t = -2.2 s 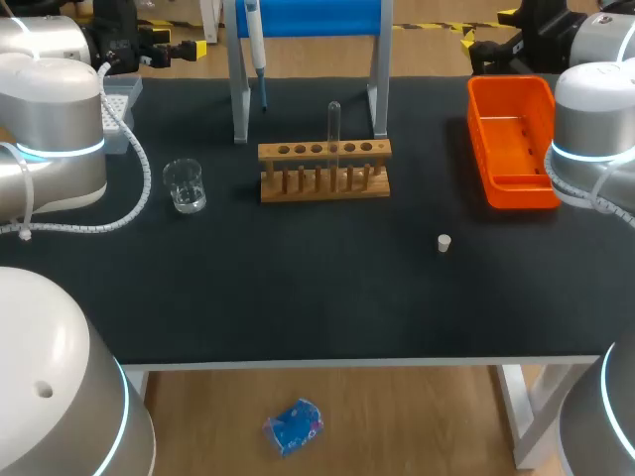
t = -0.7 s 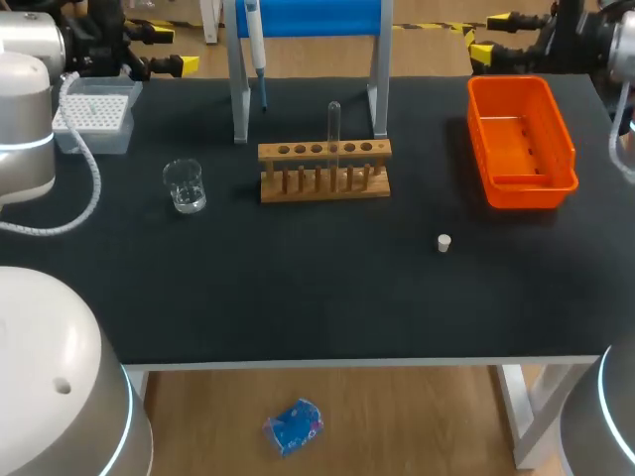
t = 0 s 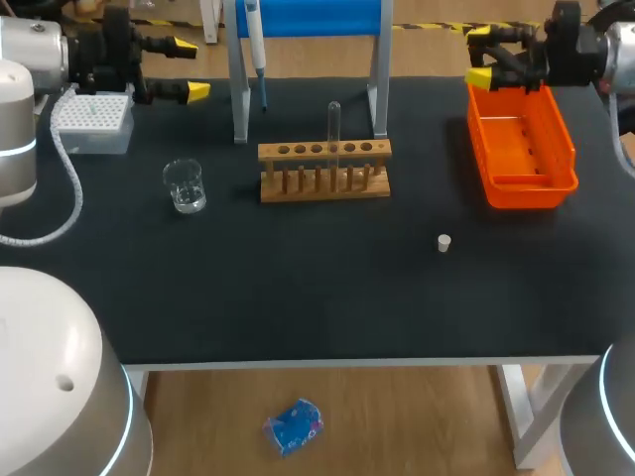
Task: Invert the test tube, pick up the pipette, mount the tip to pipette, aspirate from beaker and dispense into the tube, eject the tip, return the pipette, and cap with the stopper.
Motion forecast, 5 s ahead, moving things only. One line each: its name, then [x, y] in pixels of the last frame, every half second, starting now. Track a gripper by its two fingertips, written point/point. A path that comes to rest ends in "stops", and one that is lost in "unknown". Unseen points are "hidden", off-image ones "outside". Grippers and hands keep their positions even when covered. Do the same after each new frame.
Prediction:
robot's left gripper: [198, 52]/[208, 85] [209, 70]/[219, 104] [222, 91]/[230, 121] [237, 102]/[245, 132] stops
robot's right gripper: [462, 72]/[463, 40] [451, 106]/[448, 72] [439, 127]/[435, 93] [402, 146]/[397, 113] [391, 143]/[385, 110] [365, 146]/[359, 115] [341, 141]/[334, 110] [325, 138]/[320, 115] [321, 132]/[318, 122] [321, 130]/[319, 123] [322, 126]/[320, 119]

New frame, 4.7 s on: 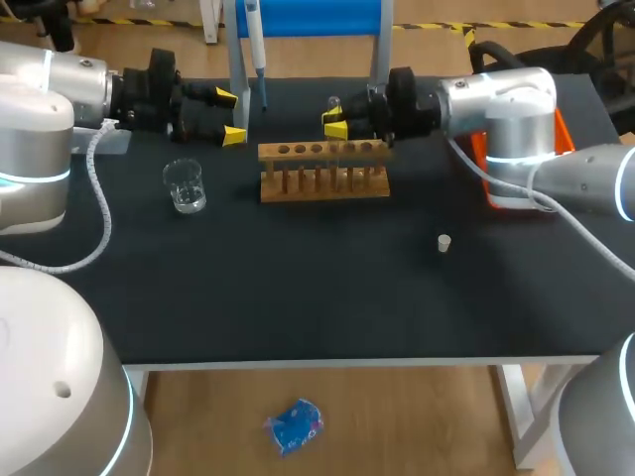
clear glass test tube: [334, 136] [334, 131] [335, 124] [336, 114] [344, 114] [353, 124] [355, 127] [361, 125] [360, 125] [356, 133] [350, 141]
robot's left gripper: [237, 102]/[245, 132] [237, 102]/[245, 132] [237, 102]/[245, 132] [237, 102]/[245, 132] [238, 102]/[245, 132] [249, 83]/[252, 131] [258, 83]/[258, 138] [258, 89]/[259, 144] [267, 110]/[263, 151] [277, 115]/[276, 155] [309, 140]/[300, 173]
robot's right gripper: [321, 129]/[319, 122] [322, 123]/[320, 116] [324, 115]/[322, 108] [325, 102]/[323, 94] [331, 92]/[329, 86] [344, 93]/[340, 93] [345, 91]/[341, 93] [346, 88]/[343, 94] [339, 94]/[339, 103] [339, 98]/[339, 107] [332, 111]/[332, 120]

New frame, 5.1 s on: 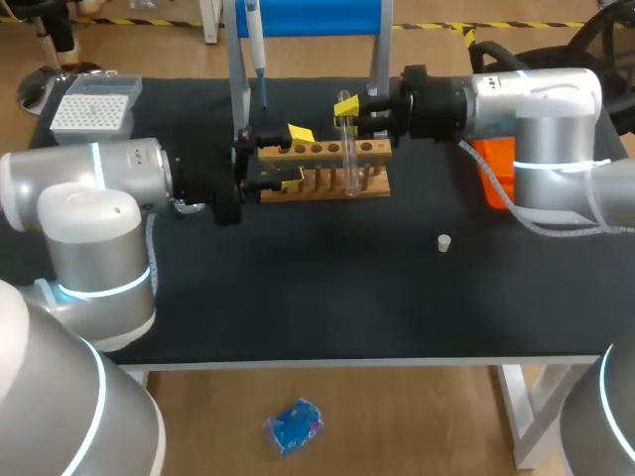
clear glass test tube: [348, 143] [335, 139] [330, 139] [325, 140] [323, 138] [321, 136] [305, 135] [297, 118] [304, 113] [312, 108] [320, 104]
robot's left gripper: [314, 142]/[304, 175] [335, 141]/[326, 173] [340, 140]/[333, 171] [340, 146]/[337, 164] [340, 154]/[339, 163] [337, 148]/[337, 157] [319, 138]/[319, 149] [311, 126]/[309, 137] [312, 109]/[312, 123] [315, 92]/[316, 105] [334, 80]/[335, 91]
robot's right gripper: [331, 112]/[331, 121] [318, 109]/[318, 118] [308, 109]/[309, 118] [307, 111]/[307, 120] [306, 112]/[307, 121] [312, 102]/[312, 123] [351, 83]/[347, 106] [357, 97]/[353, 96] [373, 123]/[369, 97] [383, 144]/[375, 103] [397, 152]/[388, 113]

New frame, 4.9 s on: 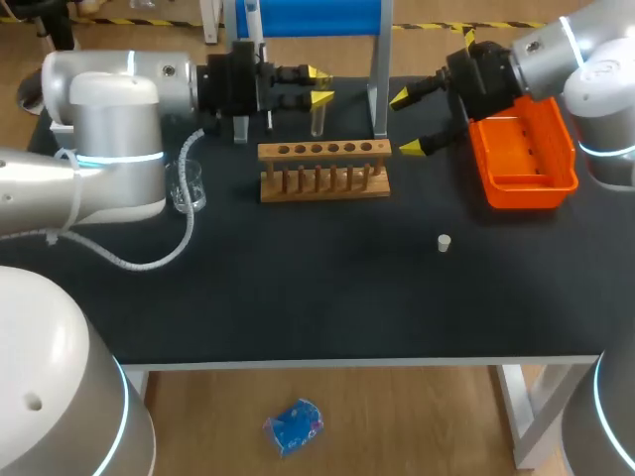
clear glass test tube: [319, 104] [324, 105] [329, 106] [332, 106] [335, 106] [336, 108] [336, 109] [336, 110] [335, 114] [335, 117] [335, 121]
robot's left gripper: [332, 81]/[333, 92] [339, 84]/[340, 95] [343, 85]/[344, 95] [345, 85]/[346, 95] [348, 85]/[348, 95] [349, 90]/[349, 99] [349, 90]/[349, 99] [347, 92]/[347, 100] [348, 95]/[348, 104] [348, 99]/[348, 108] [347, 104]/[347, 112]
robot's right gripper: [397, 151]/[388, 111] [388, 157]/[380, 120] [384, 161]/[376, 128] stops

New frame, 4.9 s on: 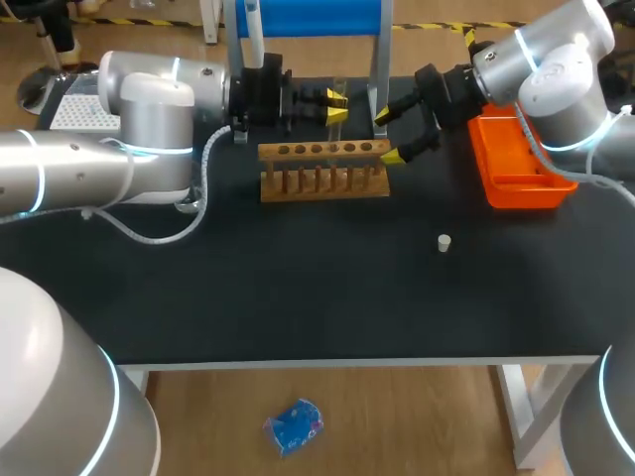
clear glass test tube: [335, 120] [335, 123] [334, 127] [333, 133] stops
robot's left gripper: [347, 103]/[348, 111] [346, 107]/[346, 115] [345, 112]/[346, 119] [343, 116]/[344, 123] [343, 119]/[343, 126] [335, 98]/[338, 127] [310, 96]/[316, 130] [266, 98]/[280, 128] [257, 99]/[274, 130] [205, 95]/[229, 124] [141, 98]/[171, 119]
robot's right gripper: [380, 160]/[373, 127] [380, 160]/[373, 127] [380, 160]/[373, 127] [380, 160]/[373, 127] [380, 160]/[373, 127] [380, 160]/[373, 127] [380, 160]/[373, 127] [380, 160]/[373, 127] [380, 160]/[373, 127] [393, 158]/[385, 123] [404, 201]/[392, 163]

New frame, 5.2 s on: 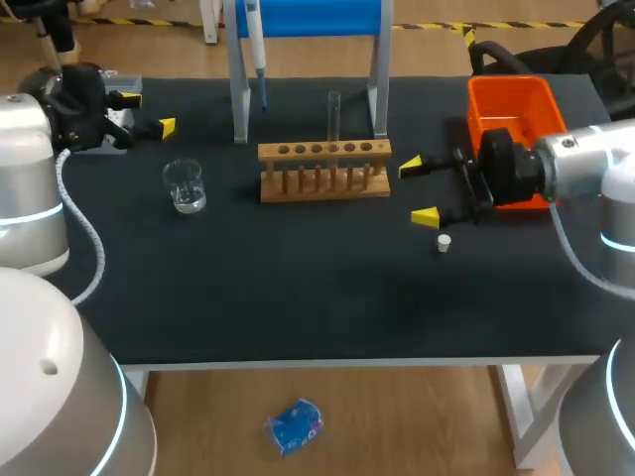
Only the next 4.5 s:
robot's left gripper: [142, 100]/[172, 121] [132, 98]/[163, 117] [99, 95]/[132, 110] [68, 103]/[105, 116] [69, 102]/[106, 114] [60, 97]/[99, 114] [73, 93]/[96, 103] [80, 95]/[96, 100] [84, 95]/[97, 100] [86, 99]/[96, 102]
robot's right gripper: [407, 216]/[396, 176] [408, 228]/[395, 189] [414, 245]/[399, 205] stops

